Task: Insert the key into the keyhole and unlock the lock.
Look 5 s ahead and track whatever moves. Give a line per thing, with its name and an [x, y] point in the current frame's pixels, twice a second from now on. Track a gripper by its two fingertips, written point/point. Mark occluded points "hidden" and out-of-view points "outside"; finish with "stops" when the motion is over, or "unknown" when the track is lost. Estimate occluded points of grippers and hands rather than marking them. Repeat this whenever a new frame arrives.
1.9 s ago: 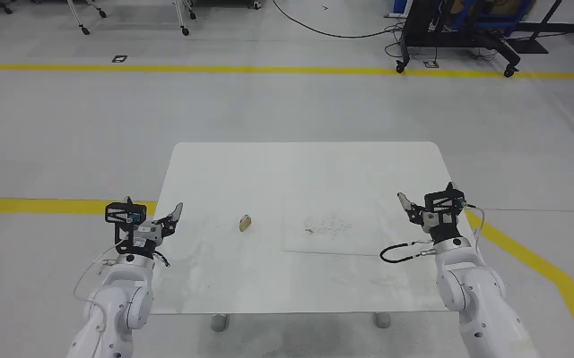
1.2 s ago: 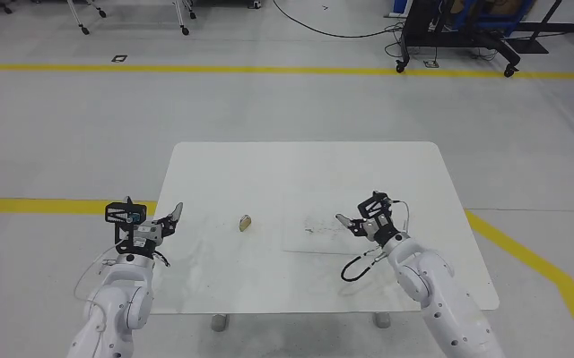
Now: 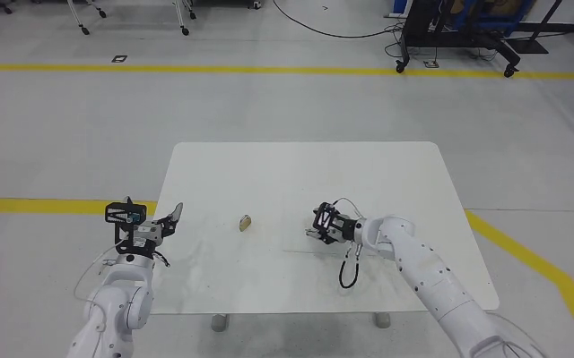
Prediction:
small silver key: [309, 231] [310, 222] [311, 221] [311, 222] [311, 222] [311, 222] [311, 222] [309, 217] [306, 210] [305, 199] [308, 188]
robot's left gripper: [130, 199]/[188, 205] [130, 199]/[188, 205] [130, 199]/[188, 205] [205, 190]/[237, 199] [257, 181]/[293, 205] [273, 181]/[305, 212] [275, 186]/[300, 222] [246, 135]/[282, 166] [234, 139]/[272, 165] [255, 147]/[247, 132] [283, 177]/[287, 178]
robot's right gripper: [306, 236]/[316, 211] [307, 223]/[308, 223] [309, 221]/[309, 221] [309, 221]/[309, 221] [309, 221]/[309, 221] [309, 221]/[309, 221] [309, 221]/[309, 221] [309, 221]/[309, 221] [307, 221]/[308, 221] [308, 191]/[308, 190] [311, 185]/[312, 185]

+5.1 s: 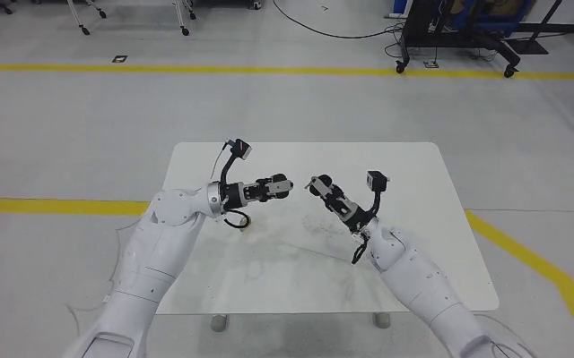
small silver key: [309, 185] [307, 183] [305, 184] [304, 186] [302, 187] [302, 186] [300, 186] [299, 188] [294, 177] [292, 203] [293, 219]
robot's left gripper: [288, 184]/[289, 184] [294, 190]/[301, 193] [301, 191]/[304, 192] [302, 191]/[302, 191] [296, 184]/[297, 184] [296, 187]/[301, 188] [297, 187]/[300, 187] [299, 188]/[299, 188] [294, 175]/[294, 175] [291, 203]/[292, 203] [296, 221]/[296, 221]
robot's right gripper: [313, 179]/[313, 179] [311, 175]/[311, 175] [306, 182]/[306, 182] [304, 187]/[304, 187] [303, 188]/[303, 188] [304, 187]/[304, 187] [302, 188]/[302, 188] [300, 189]/[300, 189] [306, 192]/[297, 190] [307, 205]/[299, 206] [303, 209]/[297, 213]

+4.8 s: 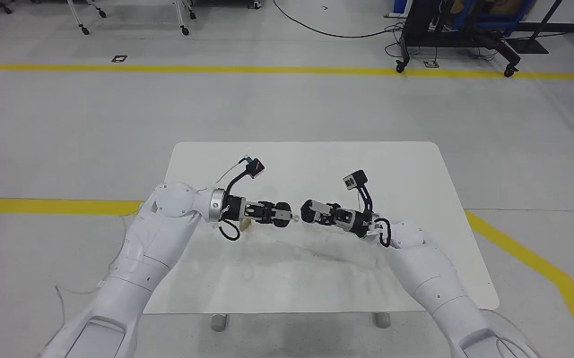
small silver key: [292, 217] [293, 221] [293, 218] [294, 219] [295, 219] [303, 208] [316, 200] [324, 195] stops
robot's left gripper: [293, 216]/[293, 216] [294, 221]/[295, 222] [294, 218]/[294, 218] [294, 219]/[294, 219] [295, 219]/[295, 219] [283, 197]/[290, 199] [282, 182]/[297, 195] [230, 186]/[255, 221] [237, 203]/[258, 238] [244, 217]/[251, 228] [249, 221]/[249, 221]
robot's right gripper: [313, 204]/[302, 209] [297, 212]/[296, 213] [296, 214]/[294, 216] [295, 217]/[294, 218] [294, 218]/[294, 218] [306, 207]/[306, 207] [327, 194]/[327, 194] stops

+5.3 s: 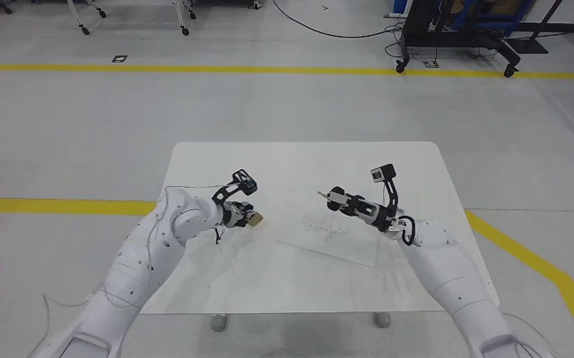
small silver key: [324, 195] [324, 195] [324, 195] [319, 191] [314, 187] [312, 185] [311, 184] [311, 184] [306, 192] [300, 207] [293, 222]
brass padlock: [253, 217] [271, 191] [274, 184] [284, 197] [294, 210] [297, 208] [294, 198] [292, 187] [291, 186] [292, 192] [292, 199]
robot's left gripper: [253, 215]/[253, 215] [270, 189]/[270, 189] [273, 182]/[273, 182] [279, 178]/[279, 178] [291, 208]/[291, 207] [297, 209]/[297, 208] [289, 188]/[289, 188] [297, 175]/[297, 175] [298, 184]/[298, 184] [297, 195]/[297, 194] [299, 197]/[299, 196]
robot's right gripper: [327, 194]/[327, 194] [327, 194]/[327, 194] [327, 194]/[327, 194] [327, 194]/[327, 194] [330, 180]/[330, 180] [305, 189]/[305, 189] [310, 194]/[310, 194] [314, 183]/[314, 183] [305, 190]/[305, 190] [307, 213]/[307, 213] [296, 222]/[296, 221]

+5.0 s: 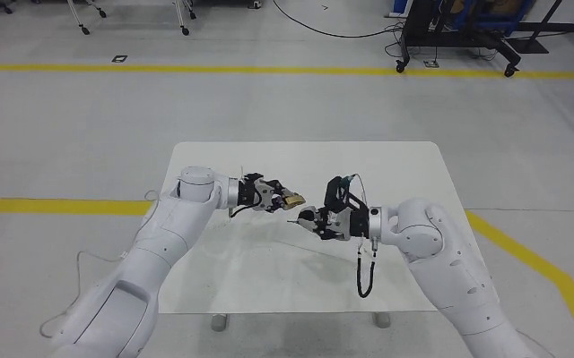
brass padlock: [292, 199] [297, 214] stops
robot's left gripper: [299, 197]/[299, 196] [304, 214]/[304, 213] [305, 217]/[305, 216] [305, 217]/[305, 216] [306, 217]/[306, 216] [307, 218]/[307, 217] [308, 219]/[308, 219] [308, 219]/[308, 218] [306, 217]/[306, 216] stops
robot's right gripper: [296, 222]/[296, 221] [300, 230]/[300, 229] [307, 220]/[306, 220] [309, 221]/[308, 221] [308, 224]/[308, 224] [308, 225]/[308, 224] [307, 224]/[307, 224] [308, 221]/[307, 221] stops

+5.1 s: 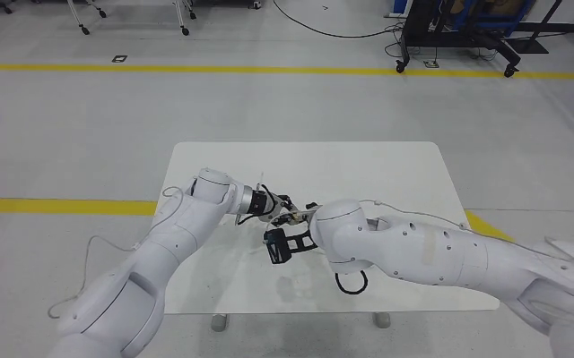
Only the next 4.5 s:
brass padlock: [297, 217] [297, 216] [297, 213] [298, 205] [303, 192] [305, 194] [294, 207] [295, 213] [293, 211] [295, 224]
robot's left gripper: [305, 215]/[305, 215] [305, 215]/[305, 215] [304, 215]/[304, 215] [306, 208]/[307, 208] [303, 195]/[303, 194] [311, 192]/[311, 191] [302, 207]/[302, 206] [303, 219]/[303, 218] [292, 220]/[293, 219] [290, 233]/[291, 233]
robot's right gripper: [309, 220]/[309, 219] [306, 221]/[305, 221] [311, 218]/[310, 218] [303, 207]/[303, 207] [343, 196]/[343, 196] [338, 212]/[338, 212] [339, 210]/[339, 209] [337, 212]/[337, 211] [343, 213]/[343, 212] [343, 213]/[343, 212]

